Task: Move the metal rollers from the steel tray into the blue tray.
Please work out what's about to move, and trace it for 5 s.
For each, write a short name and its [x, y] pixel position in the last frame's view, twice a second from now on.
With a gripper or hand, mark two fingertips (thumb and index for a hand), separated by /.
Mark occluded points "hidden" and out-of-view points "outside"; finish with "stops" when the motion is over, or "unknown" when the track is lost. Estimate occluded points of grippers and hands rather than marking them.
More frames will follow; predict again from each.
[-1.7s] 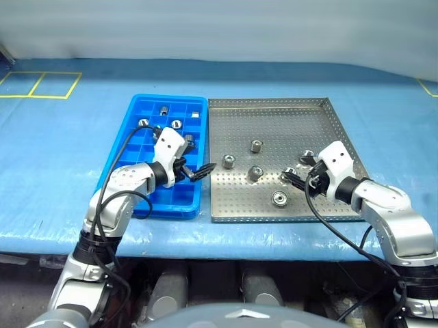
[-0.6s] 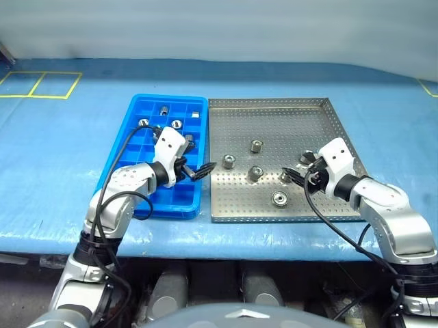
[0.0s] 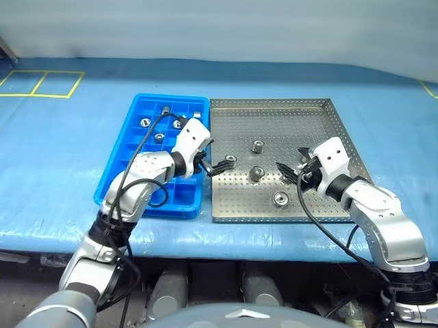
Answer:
metal roller: [231, 162] [225, 161] [220, 161] hidden hidden hidden hidden hidden [129, 150] [121, 154] [115, 157]
metal roller: [257, 174] [252, 173] [248, 171] [246, 171] [247, 171] [252, 173] [256, 174] [258, 175] [255, 173] [249, 172] [244, 171]
metal roller: [281, 200] [276, 198] [272, 196] [270, 195] [272, 196] [276, 198] [280, 199] [282, 200] [279, 199] [274, 196] [269, 194]
metal roller: [258, 146] [253, 145] [249, 145] [246, 144] [248, 145] [253, 146] [257, 147] [259, 147] [258, 147] hidden hidden
metal roller: [289, 176] [285, 174] [281, 172] [278, 171] [280, 172] hidden hidden hidden [289, 176] [282, 173] [276, 170]
metal roller: [308, 158] [303, 156] [298, 154] hidden hidden [307, 157] [308, 158] [311, 159] [307, 157] [300, 154] [293, 151]
left gripper: [234, 161]/[214, 140] [230, 162]/[215, 146] [226, 163]/[216, 152] [222, 163]/[216, 154] [221, 150]/[214, 143] [180, 139]/[171, 134] [174, 139]/[164, 133] [210, 141]/[197, 133] [246, 155]/[232, 143] [252, 168]/[241, 155] [257, 178]/[247, 164]
right gripper: [276, 162]/[298, 149] [269, 163]/[291, 150] [262, 164]/[285, 151] [257, 163]/[279, 150] [252, 164]/[274, 151] [244, 167]/[265, 152] [245, 169]/[265, 154] [251, 171]/[272, 156] [266, 176]/[287, 161] [273, 177]/[296, 163] [279, 177]/[304, 163]

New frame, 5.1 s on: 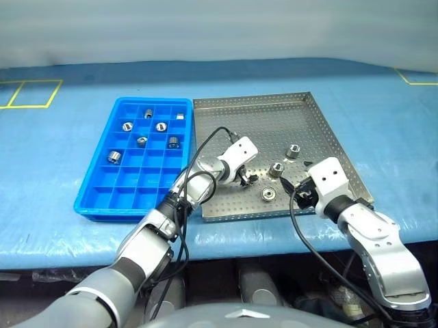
metal roller: [114, 157] [114, 158] [114, 158] [112, 158] hidden hidden [141, 146] [133, 149] [109, 160] [78, 178] [71, 183]
metal roller: [244, 171] [240, 169] [240, 160] [223, 145] [157, 148] [133, 162] [123, 178] [117, 186] [96, 200] [69, 222] [63, 229]
metal roller: [268, 194] [268, 193] [268, 193] [266, 193] [274, 197] [281, 201] [287, 204] [282, 201] [265, 193] [245, 188] [234, 187]
metal roller: hidden hidden [243, 144] [241, 144] [251, 145] [260, 147] [268, 149] [261, 147] [239, 144] [212, 142] [205, 142]
metal roller: [276, 169] [275, 169] [275, 169] [275, 169] hidden hidden hidden [288, 176] [272, 170] hidden hidden
metal roller: [293, 151] [292, 151] [292, 151] [291, 150] [302, 156] [312, 160] [320, 164] [312, 160] [289, 151] [260, 143] [252, 141]
left gripper: [258, 178]/[246, 164] [250, 169]/[240, 163] [252, 161]/[244, 151] [236, 146]/[226, 138] [173, 144]/[158, 141] [147, 156]/[132, 156] [133, 170]/[119, 173] [208, 159]/[190, 148] [266, 181]/[253, 159] [266, 193]/[253, 176] [255, 190]/[241, 179]
right gripper: [279, 176]/[304, 162] [279, 172]/[304, 159] [277, 172]/[302, 158] [269, 169]/[290, 154] [241, 168]/[262, 150] [232, 167]/[252, 148] [229, 165]/[247, 148] [257, 173]/[278, 157] [285, 187]/[311, 173] [295, 191]/[323, 179] [291, 185]/[319, 173]
white-gloved human hand: outside outside outside outside outside outside outside outside outside [398, 200]/[392, 195] [384, 191]/[379, 187]

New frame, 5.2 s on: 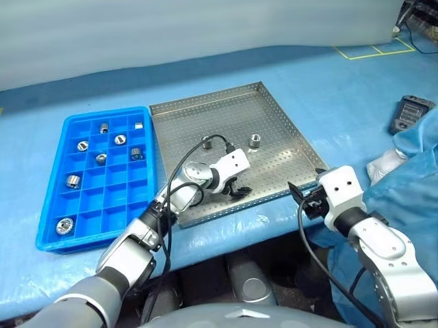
metal roller: [73, 182] [81, 176] [92, 169] [99, 165] [102, 164] [103, 163] [103, 163] [104, 163] [104, 163] [104, 163] [109, 159]
metal roller: [65, 226] [71, 219] [80, 211] [87, 206] [90, 204] [90, 204] [90, 204] [91, 202] [91, 202] [92, 202] [96, 199]
metal roller: [231, 186] [229, 184] [225, 173] [217, 163] [224, 162] [220, 175] [219, 182] [218, 181] [218, 182] [218, 182] [221, 156]
metal roller: [207, 142] [214, 142] hidden [230, 143] [233, 143] hidden hidden [234, 143] [234, 143] [234, 143] [239, 143]
metal roller: hidden [246, 163] [255, 165] [261, 167] [264, 167] hidden hidden [267, 167] [267, 167] [266, 167] [271, 168]
metal roller: [255, 141] [261, 142] [272, 145] [279, 147] [281, 147] [282, 148] [282, 148] [283, 148] [283, 148] [283, 148] [288, 150]
left gripper: [252, 189]/[237, 178] [249, 187]/[235, 176] [247, 176]/[234, 160] [243, 166]/[230, 150] [258, 148]/[242, 137] [266, 135]/[248, 127] [267, 133]/[248, 125] [246, 181]/[235, 161] [233, 184]/[218, 172] [225, 185]/[218, 176] [230, 160]/[221, 148]
right gripper: [288, 181]/[315, 169] [281, 180]/[307, 166] [275, 179]/[300, 164] [271, 178]/[295, 163] [255, 173]/[279, 160] [227, 168]/[250, 150] [218, 172]/[240, 153] [259, 177]/[283, 162] [257, 177]/[280, 162] [257, 174]/[280, 159] [248, 182]/[271, 169]
white-gloved human hand: [375, 186]/[370, 182] [383, 191]/[378, 187] [395, 200]/[389, 196] [402, 207]/[396, 203] [405, 210]/[400, 206] [405, 210]/[400, 206] [405, 210]/[400, 206] [407, 210]/[401, 206] [407, 210]/[401, 206] [407, 210]/[402, 206] [413, 218]/[407, 214]

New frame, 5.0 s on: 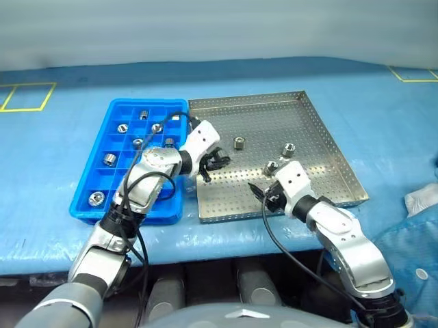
metal roller: [109, 159] hidden hidden [131, 149] [131, 149] [131, 150] hidden [140, 146] [151, 141] [138, 146] [121, 153]
metal roller: [96, 199] hidden hidden hidden [116, 185] [116, 186] hidden hidden [134, 175] [122, 181] [107, 190]
metal roller: [221, 156] [151, 146] [145, 166] hidden [144, 169] [144, 169] hidden [152, 166] [162, 163] [151, 166] [136, 172]
metal roller: [239, 143] [258, 147] [260, 147] [259, 147] [259, 146] [259, 146] [229, 130] [183, 138] [185, 146] hidden [162, 156]
metal roller: [271, 168] hidden hidden hidden hidden hidden hidden [298, 181] [308, 186] hidden [284, 172]
metal roller: [288, 150] [309, 159] [311, 160] [310, 159] [310, 159] [309, 159] [307, 159] [319, 165] [331, 172] [319, 164] hidden
left gripper: [230, 160]/[221, 148] [159, 144]/[147, 141] [152, 163]/[140, 161] [190, 149]/[168, 145] [222, 163]/[206, 150] [220, 163]/[205, 150] [174, 153]/[153, 147] [157, 165]/[135, 156] [161, 165]/[139, 157] [224, 159]/[207, 147] [238, 163]/[223, 148]
right gripper: [248, 182]/[271, 169] [237, 180]/[255, 163] [236, 179]/[253, 162] [244, 161]/[264, 148] [250, 144]/[264, 139] [252, 146]/[264, 140] [216, 131]/[231, 124] [174, 143]/[186, 133] [168, 145]/[185, 133] [266, 159]/[284, 149] [276, 176]/[289, 163]
white-gloved human hand: [413, 218]/[407, 214] [433, 243]/[428, 238] [435, 245]/[430, 241] [434, 244]/[429, 240] [434, 245]/[429, 241] [378, 185]/[372, 180] [400, 201]/[393, 203] [402, 207]/[393, 202] [414, 219]/[406, 215] [397, 192]/[390, 184] [288, 152]/[281, 150]

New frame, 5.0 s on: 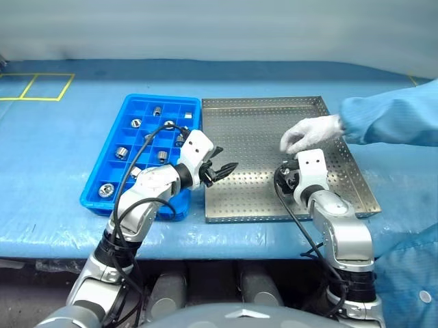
metal roller: [121, 153] [121, 153] [121, 153] [121, 153] [127, 151] hidden hidden hidden hidden [129, 149] [123, 152]
metal roller: [162, 156] [162, 156] [162, 156] hidden hidden hidden [168, 155] [172, 154] [177, 153] hidden [164, 156]
metal roller: [284, 172] [275, 173] [242, 175] [242, 177] [243, 178] [239, 170] [227, 163] [201, 176] [175, 189] hidden hidden
metal roller: hidden hidden hidden [300, 156] [305, 158] [306, 159] [307, 159] [312, 162] [316, 164] hidden [305, 154]
left gripper: [238, 163]/[223, 148] [234, 163]/[218, 149] [229, 163]/[214, 150] [217, 167]/[202, 154] [213, 176]/[199, 161] [199, 172]/[184, 158] [181, 163]/[165, 151] [181, 161]/[165, 150] [181, 160]/[164, 149] [228, 161]/[211, 149] [244, 176]/[231, 160]
right gripper: [276, 176]/[289, 163] [273, 175]/[286, 163] [267, 174]/[281, 162] [244, 173]/[262, 161] [236, 175]/[253, 167] [228, 169]/[245, 162] [221, 160]/[237, 151] [216, 155]/[232, 146] [211, 150]/[228, 141] [293, 150]/[306, 140] [297, 154]/[310, 143]
white-gloved human hand: [288, 152]/[281, 150] [277, 167]/[269, 165] [273, 177]/[264, 173] [400, 200]/[392, 189] [430, 220]/[421, 208] [431, 224]/[422, 211] [431, 224]/[422, 212] [433, 228]/[427, 217] [436, 231]/[432, 223] [415, 198]/[404, 189] [308, 152]/[298, 147]

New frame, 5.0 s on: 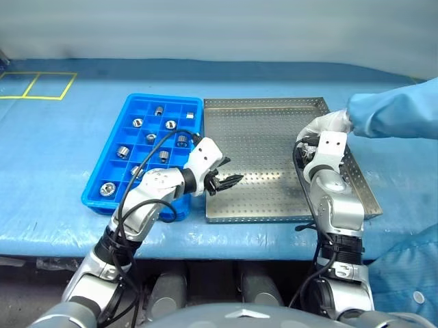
metal roller: [123, 152] [123, 152] [125, 151] [127, 150] [127, 150] [127, 150] hidden [139, 146] [134, 148] [130, 148] [129, 149]
metal roller: [137, 172] [137, 172] [139, 171] [140, 170] [140, 170] [140, 170] hidden [152, 166] hidden hidden hidden
metal roller: [164, 156] [164, 156] [166, 156] [166, 155] [166, 155] [168, 155] [172, 154] [177, 153] [174, 154] hidden hidden
metal roller: [305, 154] [281, 131] [270, 176] [272, 176] [274, 179] [250, 168] [208, 158] [193, 168] [187, 176] [183, 176] [181, 177]
left gripper: [244, 176]/[231, 160] [243, 178]/[229, 163] [237, 179]/[224, 164] [233, 175]/[219, 159] [235, 174]/[221, 159] [210, 170]/[195, 157] [175, 164]/[157, 153] [174, 163]/[154, 153] [195, 152]/[174, 141] [208, 153]/[184, 141] [211, 154]/[188, 140]
right gripper: [297, 154]/[310, 143] [289, 153]/[305, 142] [283, 154]/[297, 143] [258, 165]/[277, 158] [259, 180]/[276, 169] [239, 169]/[255, 159] [197, 162]/[214, 151] [208, 166]/[226, 154] [261, 155]/[287, 141] stops
white-gloved human hand: [308, 152]/[298, 147] [283, 135]/[275, 128] [262, 148]/[256, 144] [428, 181]/[420, 173] [435, 200]/[430, 191] [436, 202]/[432, 193] [437, 202]/[433, 194] outside outside [367, 159]/[351, 148] [239, 118]/[235, 116]

